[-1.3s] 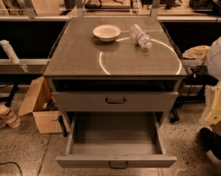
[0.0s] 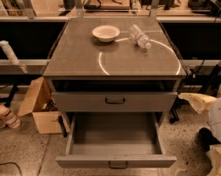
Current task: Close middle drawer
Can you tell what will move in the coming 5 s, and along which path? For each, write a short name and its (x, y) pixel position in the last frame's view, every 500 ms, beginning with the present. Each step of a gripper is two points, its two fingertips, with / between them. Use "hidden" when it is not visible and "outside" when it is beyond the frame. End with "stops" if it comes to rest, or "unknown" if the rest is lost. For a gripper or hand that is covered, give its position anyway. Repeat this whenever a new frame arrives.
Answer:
robot gripper with yellow fingers: (179, 96)/(207, 175) (176, 101)/(196, 175) (174, 105)/(184, 174) (171, 112)/(176, 175) (167, 121)/(172, 175) (164, 127)/(169, 175) (162, 135)/(166, 174) (159, 142)/(163, 174) (159, 144)/(163, 174) (157, 156)/(161, 173) (155, 163)/(157, 172)

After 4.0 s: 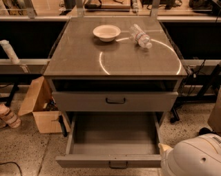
gray drawer with black handle: (116, 142) (116, 142) (116, 142) (116, 142) (116, 142) (116, 142) (116, 142) (116, 140) (116, 136) (116, 134) (115, 132)
robot gripper with yellow fingers: (159, 144)/(163, 174) (157, 156)/(161, 173) (155, 163)/(157, 172) (153, 166)/(154, 172) (151, 167)/(151, 172) (147, 166)/(148, 171) (144, 163)/(145, 168) (143, 158)/(144, 164) (145, 151)/(145, 156) (145, 148)/(145, 153) (145, 145)/(146, 150)

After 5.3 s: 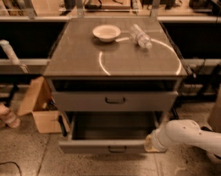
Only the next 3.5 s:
gray drawer with black handle: (115, 131) (115, 129) (115, 128) (115, 126) (115, 123) stops
robot gripper with yellow fingers: (145, 143)/(146, 148) (147, 138)/(147, 143) (148, 139)/(149, 144) (148, 140)/(149, 145) (147, 137)/(148, 141) (146, 134)/(147, 139) stops

